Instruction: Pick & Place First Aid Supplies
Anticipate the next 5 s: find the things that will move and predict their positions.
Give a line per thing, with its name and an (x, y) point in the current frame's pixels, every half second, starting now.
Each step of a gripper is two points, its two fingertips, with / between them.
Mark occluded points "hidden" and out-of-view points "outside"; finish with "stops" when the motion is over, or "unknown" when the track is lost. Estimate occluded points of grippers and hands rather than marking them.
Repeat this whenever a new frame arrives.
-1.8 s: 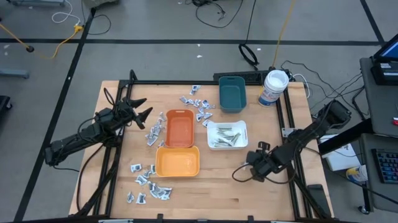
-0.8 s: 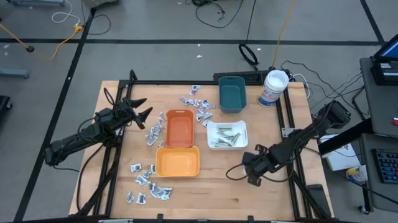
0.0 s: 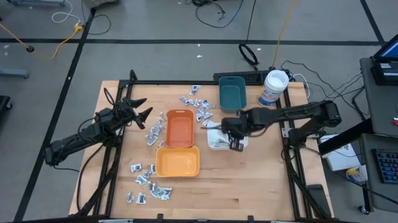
robot's right gripper: (232, 133)/(232, 133) (227, 128)/(227, 128) (226, 130)/(227, 122) (221, 119)/(219, 111) (212, 106)/(211, 99) (207, 105)/(206, 98) (211, 109)/(210, 103) (212, 105)/(212, 105) (210, 102)/(210, 102) (214, 94)/(214, 94) (227, 84)/(227, 84)

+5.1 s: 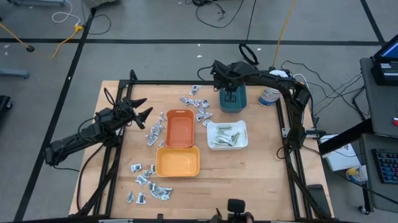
robot's right gripper: (229, 85)/(229, 85) (234, 91)/(234, 90) (227, 93)/(226, 87) (217, 88)/(218, 81) (212, 90)/(212, 83) (204, 90)/(207, 85) (202, 97)/(206, 93) (204, 102)/(208, 98) (207, 102)/(209, 99) (210, 98)/(210, 98) (211, 92)/(211, 92)

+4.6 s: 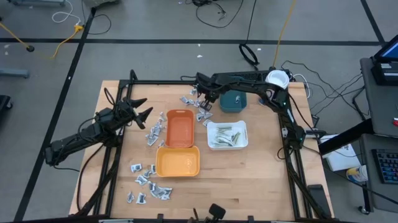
robot's right gripper: (210, 96)/(210, 96) (212, 92)/(212, 92) (228, 84)/(228, 84) (230, 88)/(231, 88) (232, 95)/(234, 92) (232, 88)/(239, 82) (219, 91)/(227, 88) (204, 101)/(212, 98) (198, 106)/(206, 103) (199, 106)/(206, 103) (201, 107)/(203, 105)

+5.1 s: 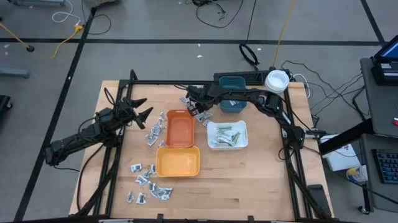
small white packet: (201, 110) hidden hidden hidden hidden hidden hidden (231, 95) stops
robot's right gripper: (201, 106)/(203, 106) (202, 105)/(202, 105) (204, 97)/(204, 97) (216, 86)/(216, 86) (231, 80)/(231, 80) (233, 88)/(233, 88) (232, 86)/(235, 80) (228, 91)/(227, 85) (215, 100)/(214, 95) (205, 105)/(204, 99) (199, 111)/(199, 106)

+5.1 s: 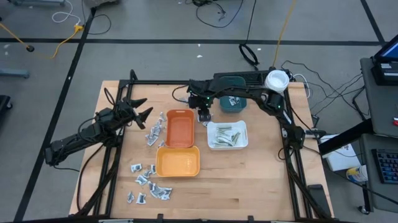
white tray with sachets: (227, 135) (223, 132) (223, 128) (224, 128) (225, 129) (225, 129) (225, 129) (225, 129) (225, 130) (225, 130) (227, 135)
robot's right gripper: (199, 112)/(199, 107) (198, 116)/(198, 111) (199, 114)/(199, 112) (198, 105)/(198, 105) (206, 91)/(206, 91) (221, 81)/(221, 81) (232, 90)/(232, 90) (229, 95)/(230, 88) (224, 119)/(220, 112) (221, 125)/(219, 118) (225, 133)/(224, 125)

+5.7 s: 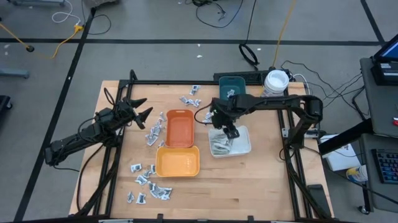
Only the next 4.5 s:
robot's right gripper: (222, 128)/(219, 121) (217, 118)/(212, 111) (213, 117)/(208, 111) (208, 114)/(204, 108) (207, 113)/(207, 112) (210, 108)/(210, 108) (221, 110)/(221, 110) (230, 94)/(229, 94) (230, 87)/(230, 87) (232, 95)/(232, 94)

